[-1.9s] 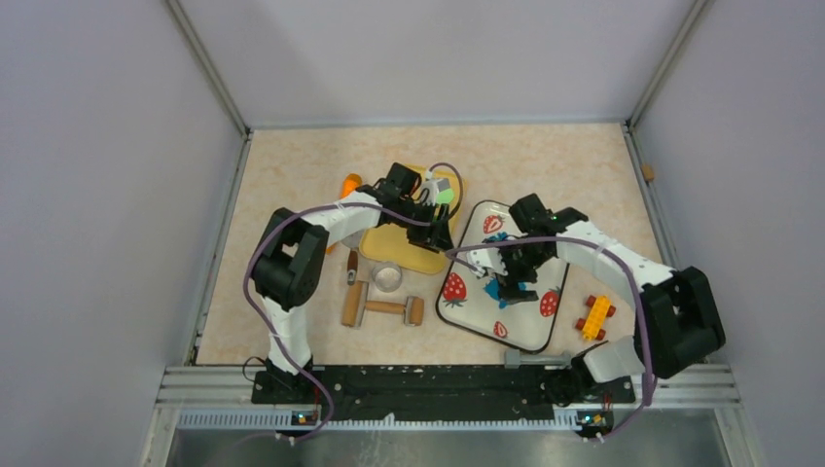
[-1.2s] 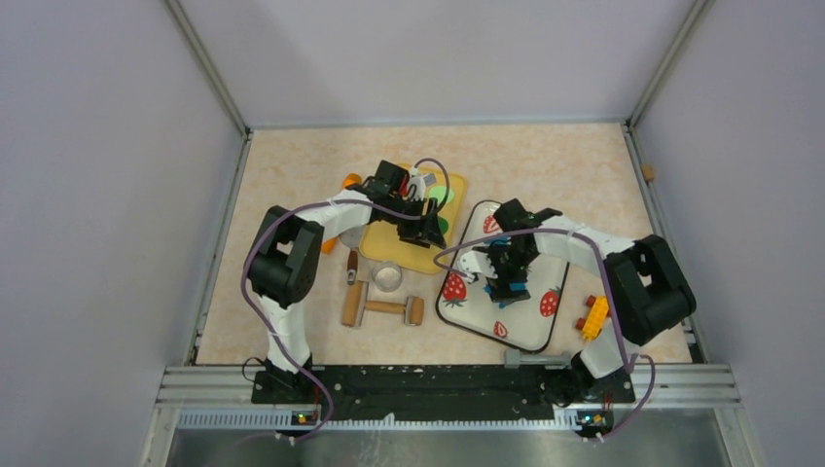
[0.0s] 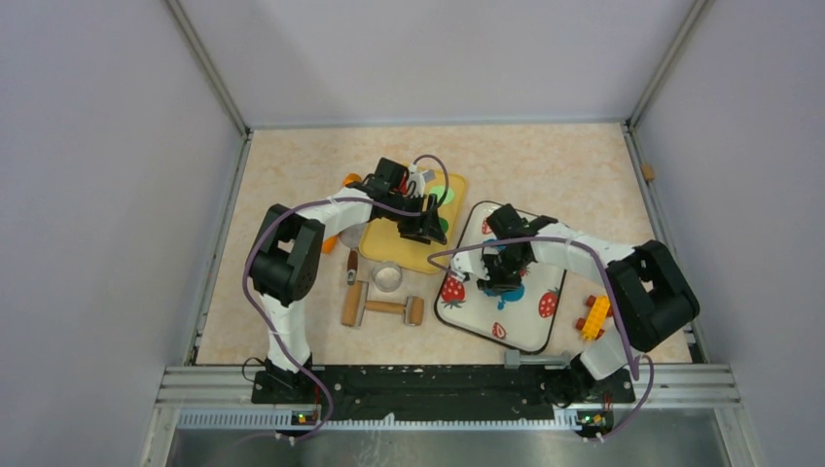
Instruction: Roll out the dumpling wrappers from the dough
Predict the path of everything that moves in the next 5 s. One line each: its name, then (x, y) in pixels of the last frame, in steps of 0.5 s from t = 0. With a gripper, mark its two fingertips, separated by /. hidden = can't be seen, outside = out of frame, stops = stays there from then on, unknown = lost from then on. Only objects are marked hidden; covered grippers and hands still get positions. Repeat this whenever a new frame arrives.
blue dough scrap: (491, 289) (490, 290) (490, 290) (489, 288) (489, 285) (493, 265) (494, 263) hidden (496, 255) stops
robot's right gripper: (495, 293)/(493, 286) (476, 272)/(475, 263) (495, 303)/(490, 279) (493, 297)/(489, 278) (490, 285)/(489, 274) (497, 252)/(499, 242) (496, 249)/(504, 232) (493, 271)/(499, 253) (504, 250)/(509, 239) (509, 234)/(518, 217) (499, 295)/(497, 278)

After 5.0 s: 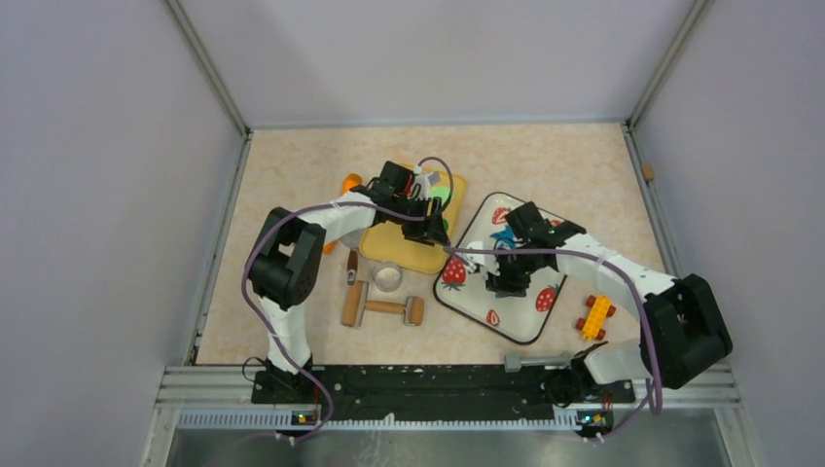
robot's left gripper: (437, 243)/(450, 244) (452, 237)/(463, 239) (458, 236)/(469, 238) (458, 236)/(469, 238) (458, 236)/(470, 238) (457, 239)/(469, 241) (457, 240)/(469, 242) (457, 240)/(469, 242) (457, 240)/(469, 242) (456, 239)/(469, 240) (441, 226)/(454, 233)
robot's right gripper: (499, 294)/(497, 276) (503, 303)/(497, 284) (501, 306)/(494, 286) (504, 313)/(497, 294) (514, 323)/(507, 306) (503, 306)/(497, 285) (501, 306)/(494, 286) (504, 307)/(497, 288) (509, 316)/(503, 298) (510, 282)/(510, 263) (509, 253)/(521, 247)

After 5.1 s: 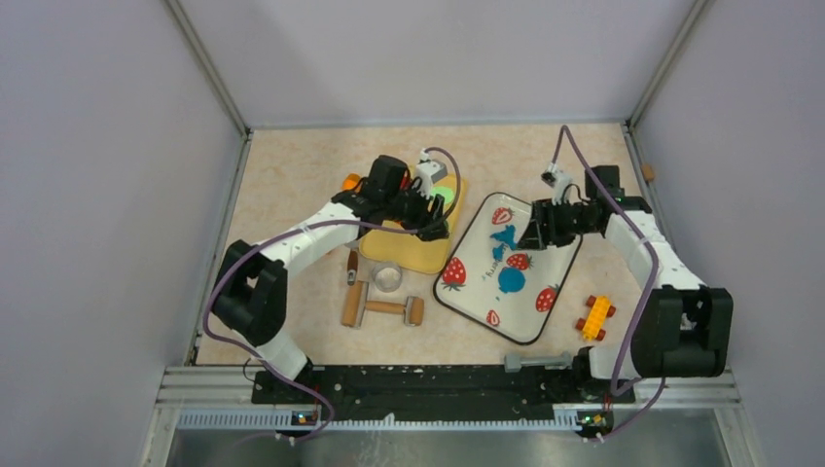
metal spatula with wooden handle: (353, 252) (353, 252) (353, 252) (353, 252) (353, 252) (353, 252) (350, 252) (340, 253) (336, 261) (333, 269) (331, 286)
robot's left gripper: (436, 225)/(448, 235) (395, 238)/(406, 254) (377, 248)/(388, 262) (379, 254)/(389, 266) (350, 240)/(367, 251) (335, 245)/(355, 245) (347, 262)/(356, 261) (338, 260)/(343, 259) (329, 265)/(335, 264) (325, 258)/(327, 258) (331, 234)/(343, 238)
robot's right gripper: (517, 246)/(532, 242) (520, 235)/(544, 229) (527, 255)/(542, 247) (527, 259)/(541, 250) (527, 260)/(542, 251) (526, 260)/(541, 251) (525, 258)/(541, 249) (520, 247)/(536, 238) (512, 234)/(527, 226) (502, 233)/(517, 226) (478, 202)/(497, 199)

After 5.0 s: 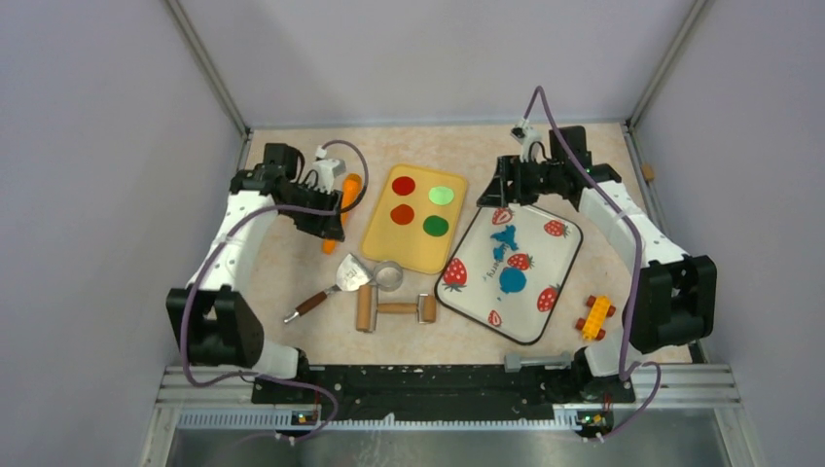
metal spatula with wooden handle: (331, 286) (331, 286) (333, 288) (333, 294) (341, 287) (367, 255) (403, 194) (416, 185) (420, 186) stops
robot's left gripper: (331, 234)/(343, 238) (329, 247)/(342, 252) (345, 244)/(351, 252) (355, 276)/(355, 278) (344, 281)/(344, 281) (373, 222)/(373, 222) (382, 162)/(382, 162) (394, 163)/(394, 163) (394, 166)/(394, 166) stops
robot's right gripper: (478, 202)/(497, 199) (483, 224)/(501, 219) (487, 232)/(504, 223) (491, 244)/(509, 235) (491, 244)/(509, 235) (501, 199)/(526, 189) (449, 202)/(470, 194) (428, 215)/(443, 206) stops

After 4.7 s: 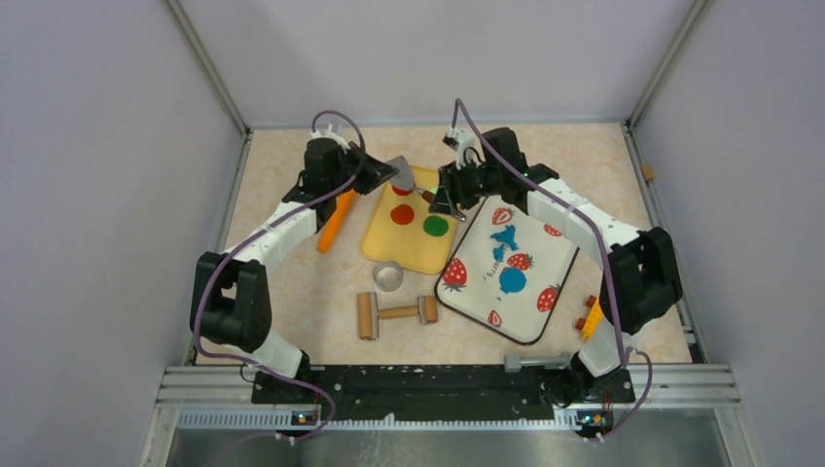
metal spatula with wooden handle: (423, 188) (426, 189) (463, 209) (540, 260) (575, 291) (576, 280) (574, 274) (569, 273) (567, 273) (562, 273) (555, 274)
robot's left gripper: (396, 169)/(396, 169) (399, 168)/(399, 168) (394, 175)/(406, 165) (400, 183)/(413, 178) (426, 222)/(439, 223) (436, 232)/(449, 236) (443, 242)/(455, 247) (445, 242)/(457, 247) stops
robot's right gripper: (429, 209)/(441, 201) (430, 210)/(439, 203) (469, 211)/(473, 205) (578, 291)/(578, 283) (602, 295)/(602, 287) (601, 285)/(603, 277) (600, 286)/(601, 278) (593, 281)/(593, 272) (594, 280)/(593, 272) (590, 278)/(589, 269) (582, 277)/(581, 269)

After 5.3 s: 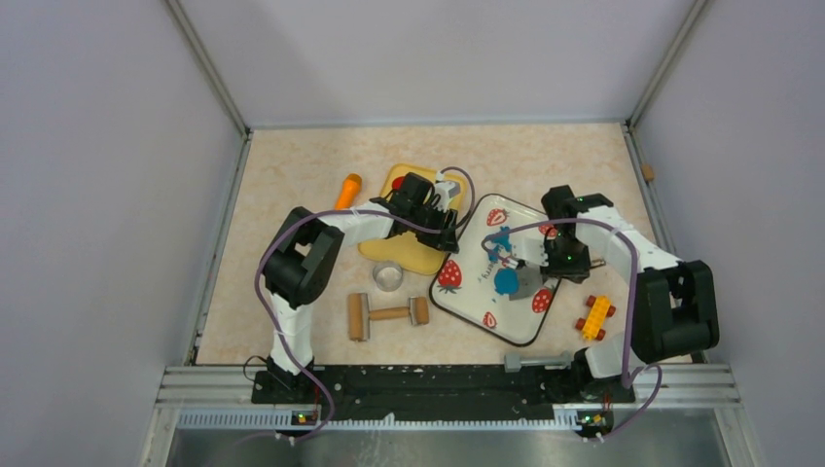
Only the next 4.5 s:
round blue dough wrapper: (507, 281) (501, 280) (488, 267) (467, 243) (427, 231) (421, 242) (424, 253) stops
metal spatula with wooden handle: (552, 275) (541, 276) (526, 265) (504, 242) (459, 226) (450, 233) (450, 242) stops
robot's left gripper: (448, 246)/(459, 251) (448, 246)/(459, 251) (448, 245)/(459, 250) (415, 201)/(427, 203) (377, 203)/(389, 201) (382, 217)/(395, 208) (412, 216)/(417, 205) (427, 216)/(433, 205) (434, 226)/(443, 213) (434, 233)/(443, 218)
robot's right gripper: (577, 279)/(576, 271) (570, 280)/(569, 272) (553, 280)/(553, 272) (539, 252)/(540, 244) (484, 231)/(484, 223) (478, 238)/(477, 231) (477, 242)/(477, 234) stops

